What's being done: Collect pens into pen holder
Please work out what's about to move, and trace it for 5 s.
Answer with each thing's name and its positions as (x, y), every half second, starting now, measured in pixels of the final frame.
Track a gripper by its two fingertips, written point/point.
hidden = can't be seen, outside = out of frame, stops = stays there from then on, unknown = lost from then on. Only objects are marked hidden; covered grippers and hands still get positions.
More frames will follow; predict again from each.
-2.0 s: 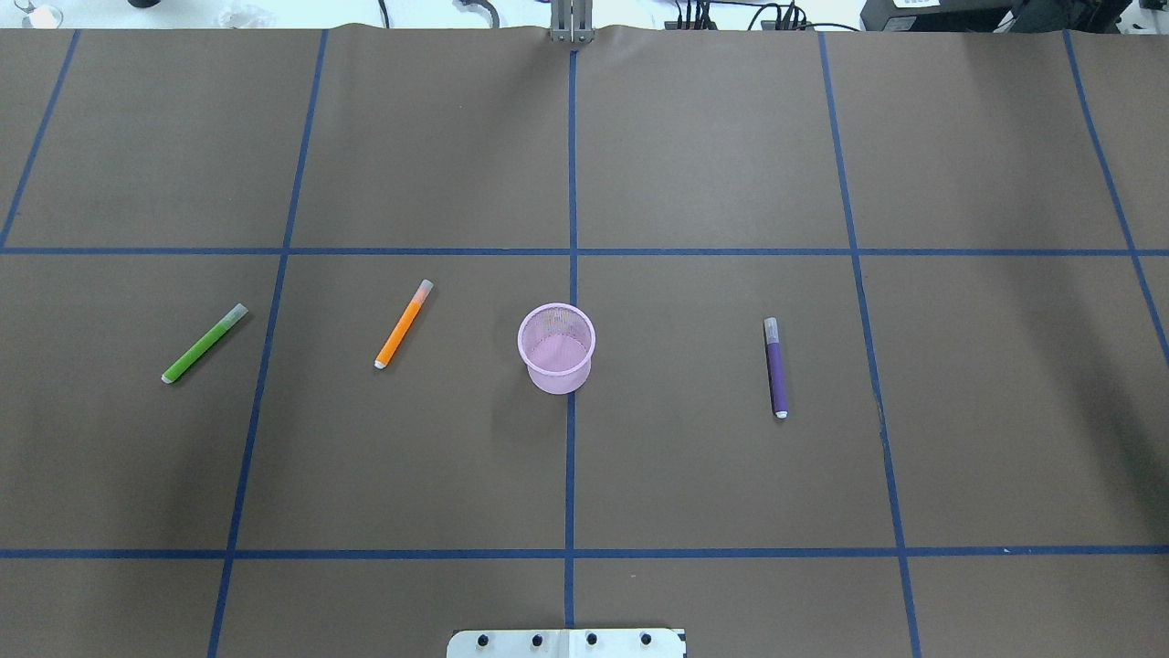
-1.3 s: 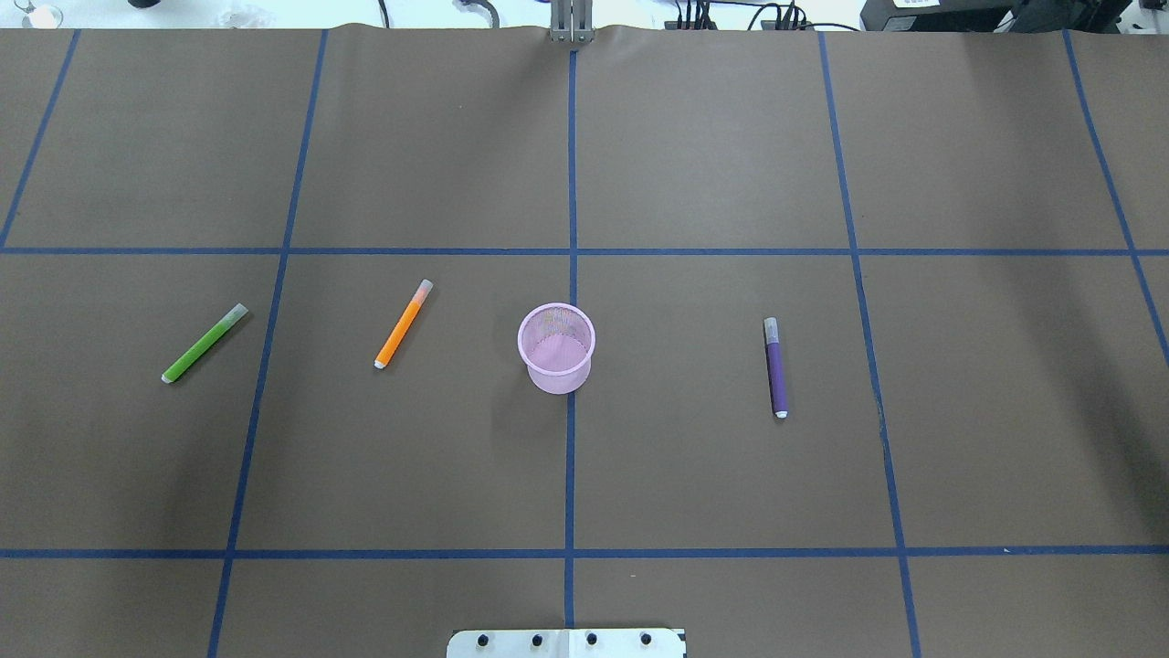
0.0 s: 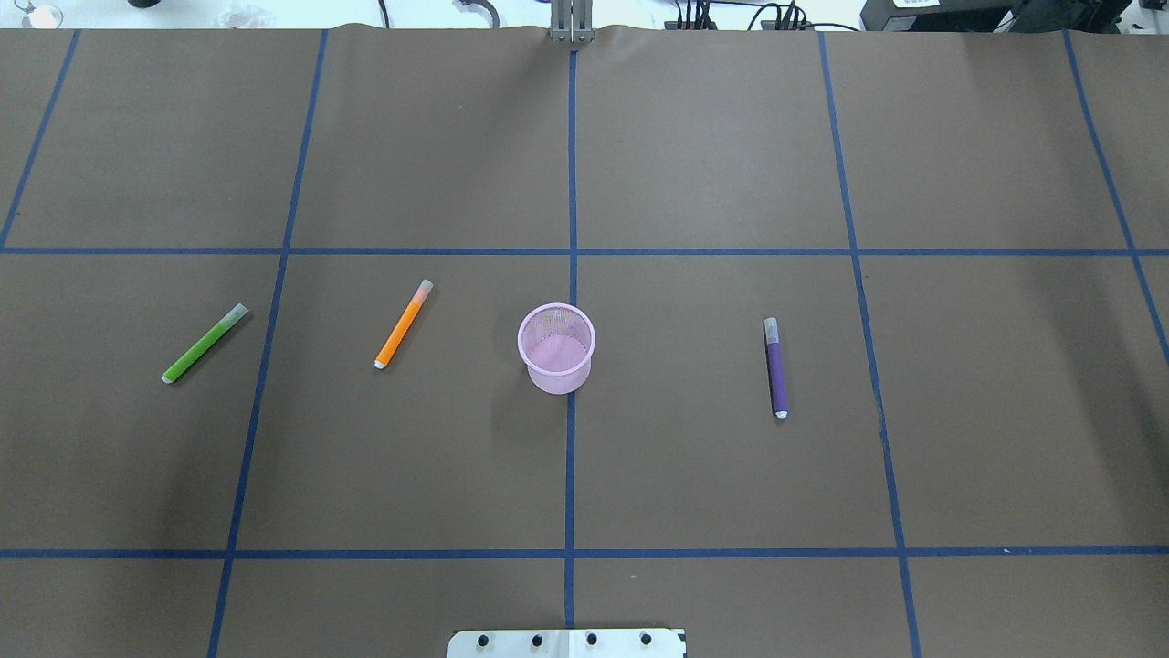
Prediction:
robot's right gripper: outside outside outside outside outside outside outside outside outside outside (1163, 309)/outside

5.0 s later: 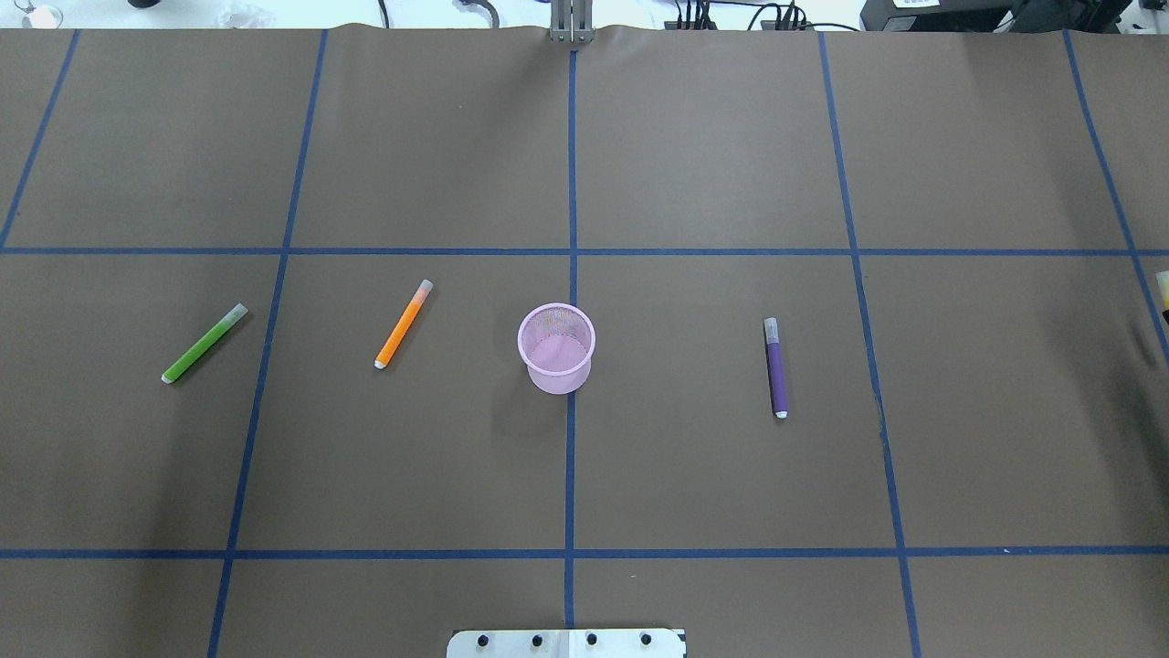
yellow highlighter pen: (1167, 311) (1065, 277) (882, 250) (773, 239) (634, 238) (597, 271) (573, 314) (566, 336) stops
robot's left gripper: outside outside outside outside outside/(27, 307) outside/(42, 307) (41, 290)/(98, 316) (116, 298)/(170, 327) (175, 329)/(223, 362) (180, 320)/(216, 361) (208, 306)/(237, 340)
robot's right gripper: (1167, 315)/outside (1061, 272)/(1072, 272) (871, 246)/(882, 249) (730, 229)/(742, 234) (627, 235)/(639, 239) (580, 276)/(593, 279) (571, 296)/(585, 299) (554, 293)/(616, 307) (648, 285)/(708, 297) (719, 282)/(778, 289) (754, 275)/(812, 283)

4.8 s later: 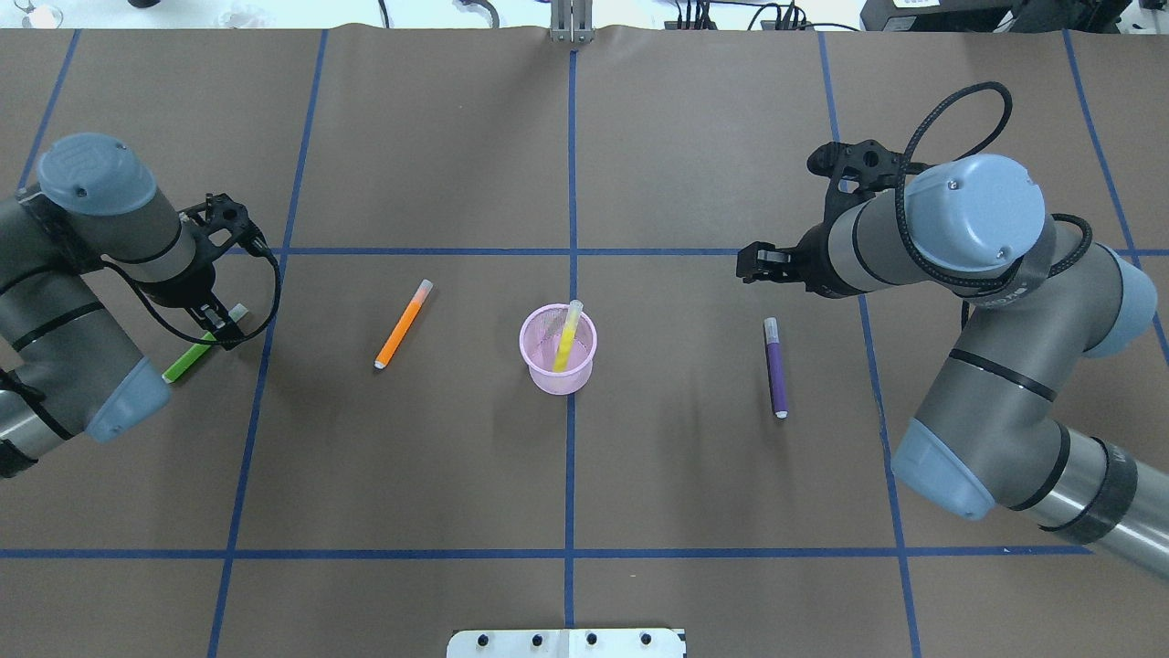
green highlighter pen: (205, 344) (201, 342) (206, 331) (293, 289) (410, 276) (535, 281) (575, 294) (568, 313) (563, 325) (559, 336) (559, 336)
robot's left gripper: (203, 307)/(235, 344) (213, 311)/(230, 332) (220, 311)/(227, 318) (292, 259)/(301, 265) (430, 248)/(440, 255) (566, 257)/(577, 265) (587, 254)/(598, 263) (579, 264)/(589, 272) (571, 263)/(602, 287) (502, 229)/(574, 260) (383, 178)/(457, 198)
robot's right gripper: (747, 276)/(805, 284) (757, 275)/(815, 283) (754, 270)/(814, 279) (775, 260)/(834, 269) (809, 257)/(867, 262) (819, 260)/(876, 265) (819, 262)/(877, 267) (819, 263)/(876, 269) (818, 264)/(876, 270) (786, 284)/(843, 291) (755, 338)/(805, 343)

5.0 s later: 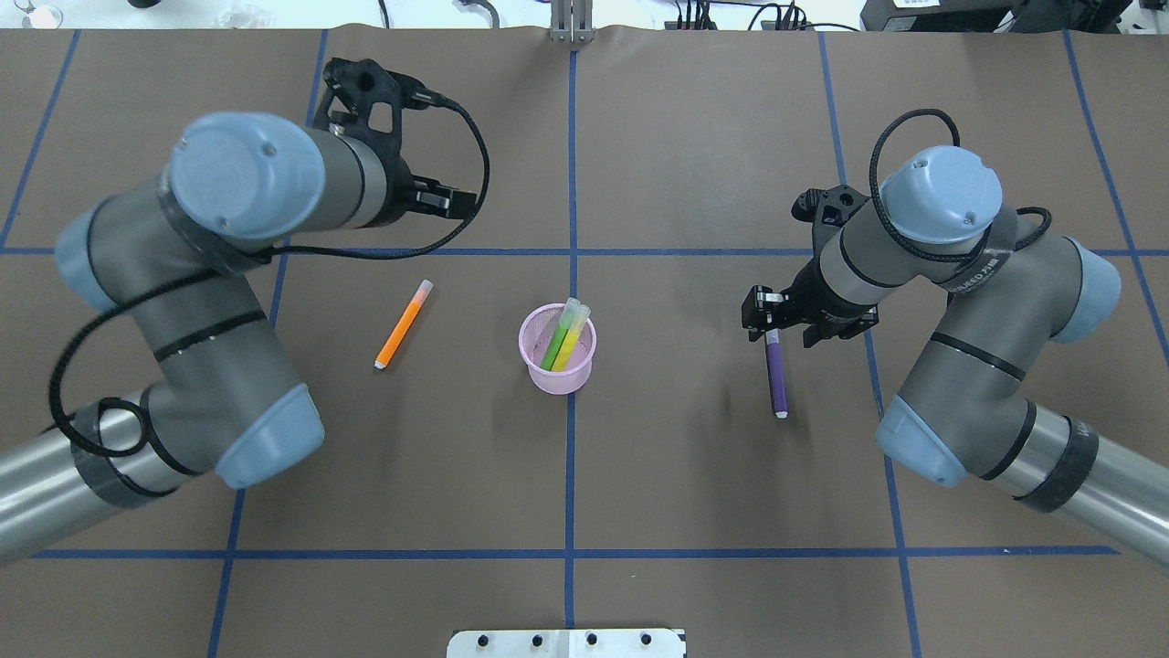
purple highlighter pen: (776, 367) (776, 367) (776, 367) (776, 367) (776, 367) (776, 367) (766, 350) (713, 328) (651, 304) (590, 281) (575, 297)
robot's left gripper: (389, 179)/(463, 200) (356, 176)/(430, 192) (358, 175)/(432, 190) (359, 177)/(433, 191) (361, 182)/(436, 193) (362, 181)/(436, 193) (362, 181)/(437, 192) (359, 182)/(435, 193) (319, 202)/(395, 215) (305, 212)/(380, 225) (304, 213)/(379, 226)
robot's right gripper: (753, 334)/(804, 340) (773, 351)/(821, 349) (759, 350)/(803, 348) (758, 359)/(801, 357) (764, 362)/(793, 361) (765, 364)/(792, 363) (764, 354)/(776, 354) (691, 304)/(703, 305) (613, 272)/(626, 275) (581, 271)/(594, 276) (568, 298)/(581, 302)

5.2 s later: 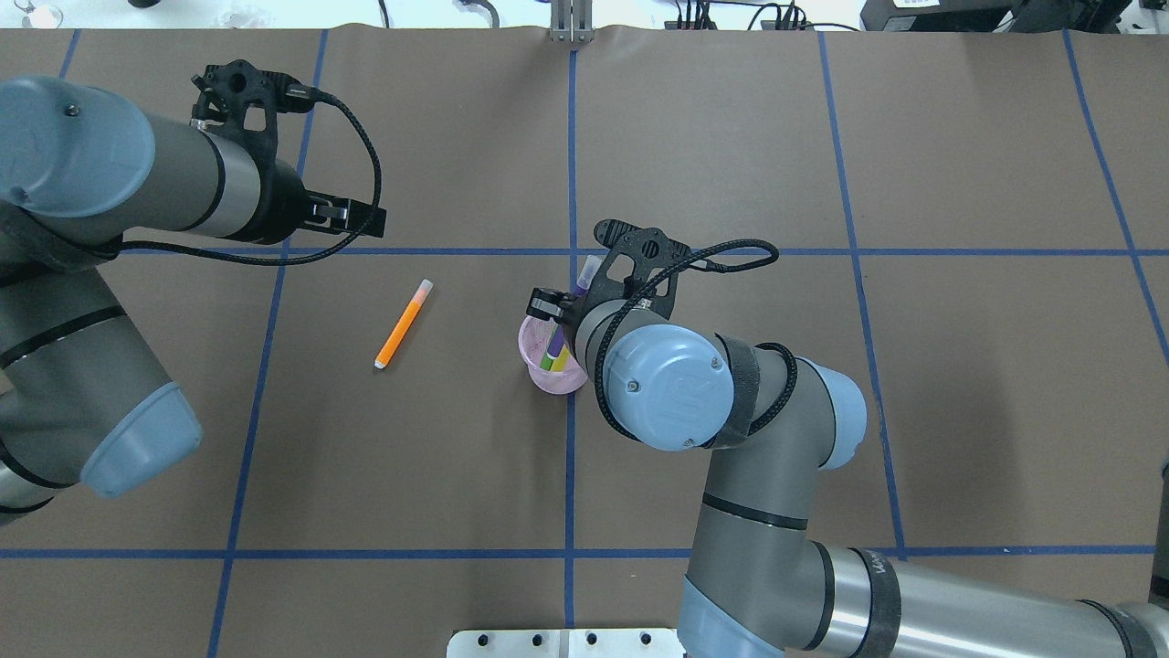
purple highlighter pen: (572, 307) (574, 340) stops
orange highlighter pen: (404, 324) (404, 324) (404, 324) (404, 324) (404, 324) (404, 324) (404, 324) (404, 324) (401, 324) (400, 306) (431, 263)
robot's left gripper: (304, 214)/(379, 226) (311, 218)/(384, 232) (357, 210)/(418, 233) (354, 231)/(406, 263) (361, 263)/(407, 297) (375, 289)/(429, 324) (378, 304)/(427, 336) (384, 308)/(426, 335) (397, 316)/(417, 329) (400, 306)/(409, 312) (422, 257)/(433, 263)
robot's right gripper: (567, 303)/(581, 308) (563, 295)/(623, 313) (701, 243)/(772, 254) (847, 236)/(916, 236) (931, 238)/(999, 239) (969, 238)/(1037, 241) (973, 239)/(1041, 242) stops

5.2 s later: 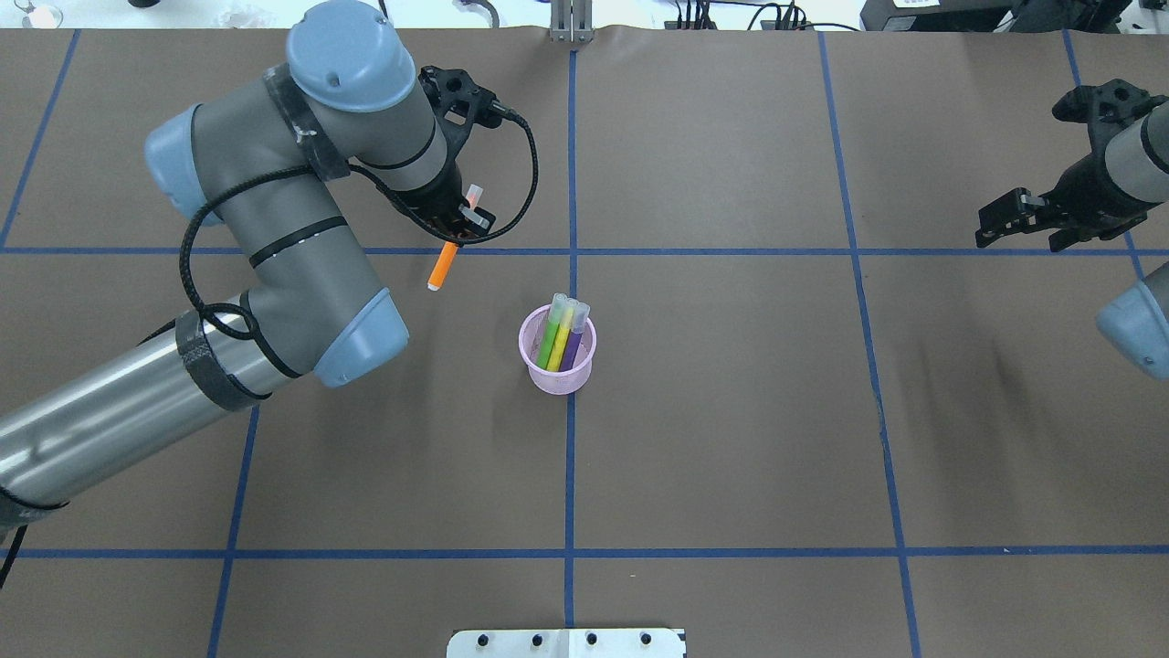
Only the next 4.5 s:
orange highlighter pen: (455, 238) (505, 233) (545, 260) (554, 296) (563, 331) (570, 360) stops
robot's left gripper: (449, 237)/(461, 243) (505, 227)/(517, 233) (545, 257)/(558, 264) (562, 289)/(575, 296) (531, 294)/(571, 317) (451, 293)/(517, 328) (269, 244)/(331, 269) (39, 177)/(110, 191) outside outside
robot's right gripper: (981, 241)/(1050, 245) (982, 242)/(1051, 245) (982, 243)/(1051, 246) (983, 246)/(1052, 249) (983, 246)/(1052, 250) (987, 242)/(1056, 246) (1051, 204)/(1124, 214) (1142, 200)/outside outside outside

